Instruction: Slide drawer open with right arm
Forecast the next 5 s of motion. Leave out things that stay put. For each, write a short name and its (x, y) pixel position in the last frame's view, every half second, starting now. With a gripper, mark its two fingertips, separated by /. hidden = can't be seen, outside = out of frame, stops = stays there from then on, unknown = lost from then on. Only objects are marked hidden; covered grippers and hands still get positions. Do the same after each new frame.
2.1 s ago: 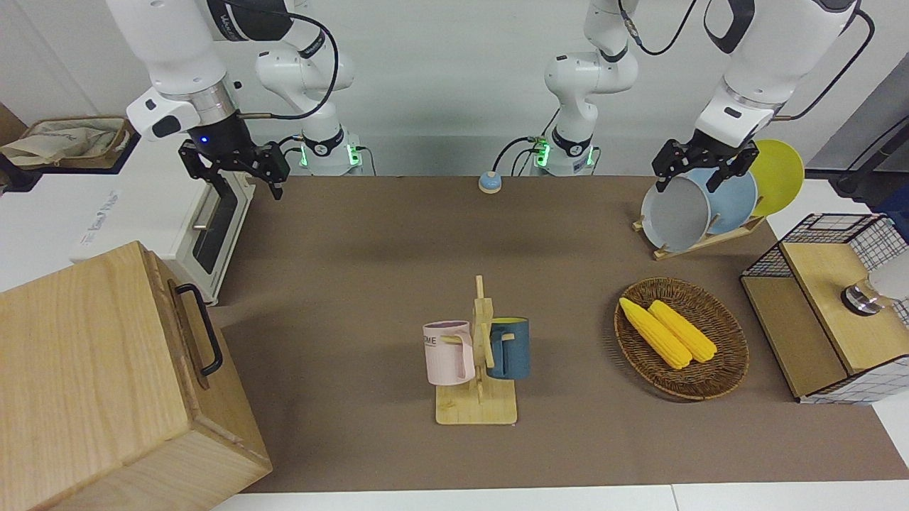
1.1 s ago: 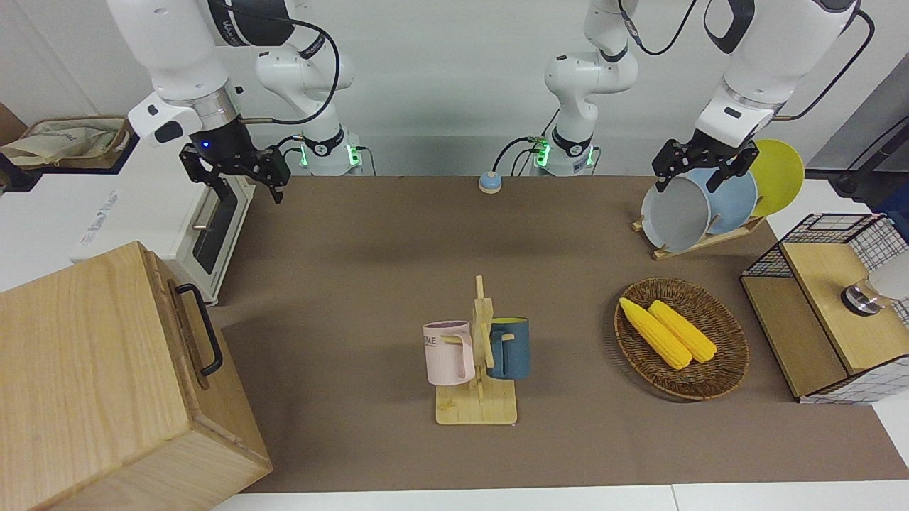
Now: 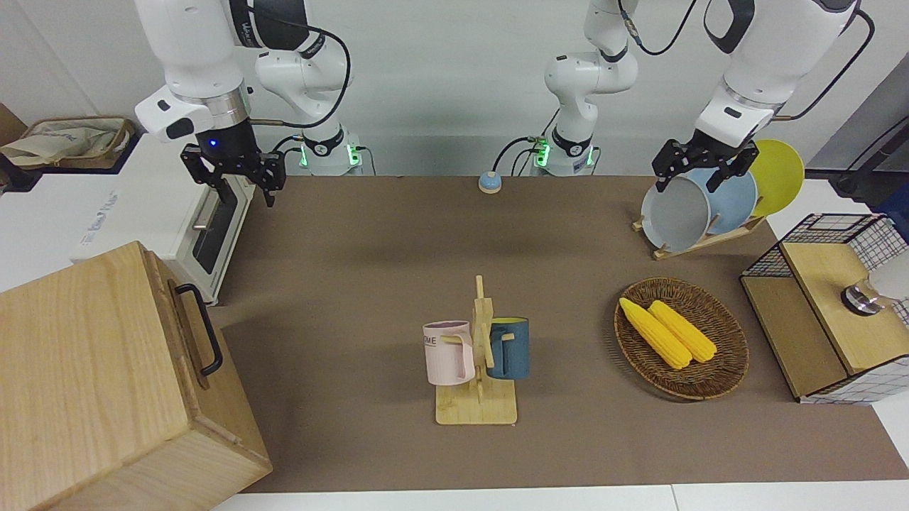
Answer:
robot's right gripper: (229, 200)/(270, 204) (217, 200)/(272, 206) (223, 207)/(278, 218) (232, 222)/(283, 237) (247, 238)/(290, 255) (254, 253)/(285, 273) (252, 266)/(276, 290) (223, 278)/(245, 305) (197, 298)/(221, 323) (185, 305)/(209, 329) (185, 321)/(191, 326)

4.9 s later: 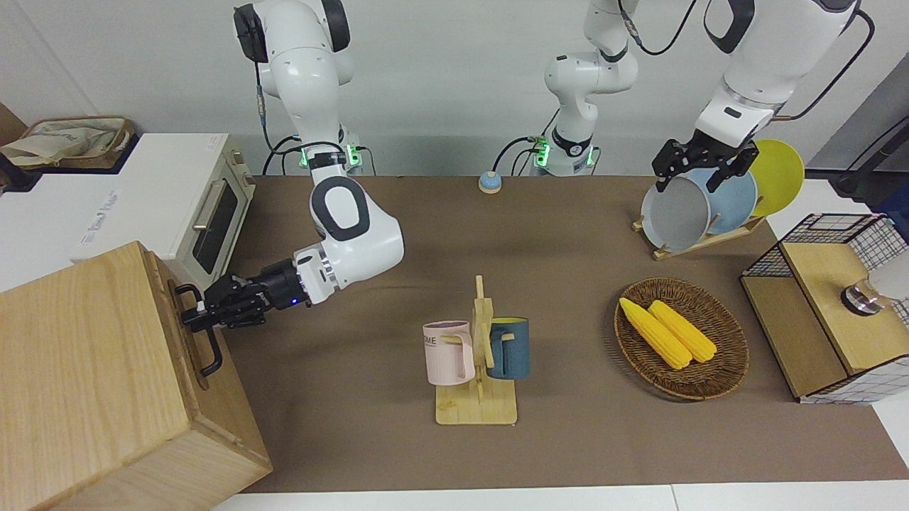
wooden drawer with black handle: (124, 375) (125, 374) (149, 363) (198, 342) (237, 325) (256, 318) stops
small green packet: hidden hidden (178, 332) (232, 308) (277, 290) (298, 281) stops
robot's right gripper: (183, 319)/(191, 327) (186, 322)/(191, 326) (211, 311)/(215, 316) (267, 287)/(270, 292) (315, 267)/(317, 272) (332, 261)/(334, 266) (332, 261)/(334, 266) (346, 260)/(351, 274) (350, 252)/(360, 278) (359, 243)/(373, 270) (366, 230)/(393, 255)

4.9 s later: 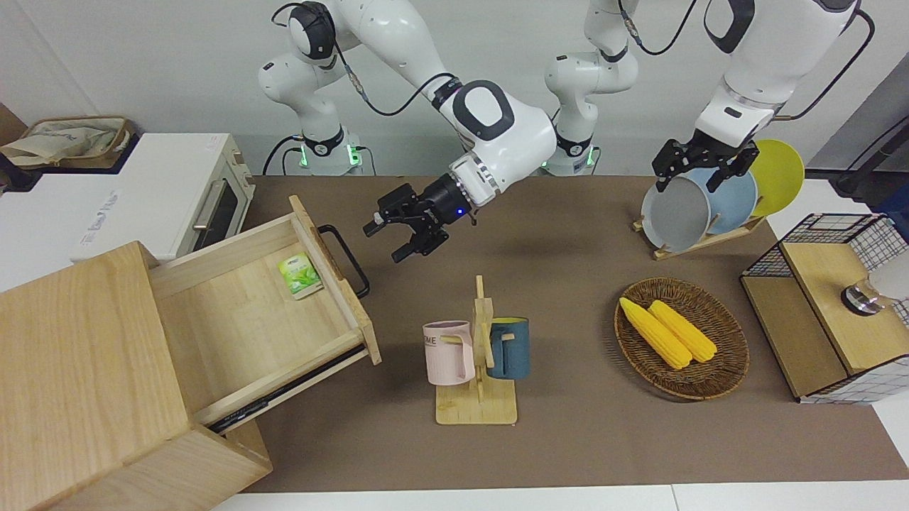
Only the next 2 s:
robot's right gripper: (367, 233)/(393, 258) (336, 201)/(378, 226) (292, 175)/(346, 194) (239, 173)/(295, 182) (219, 192)/(274, 195)

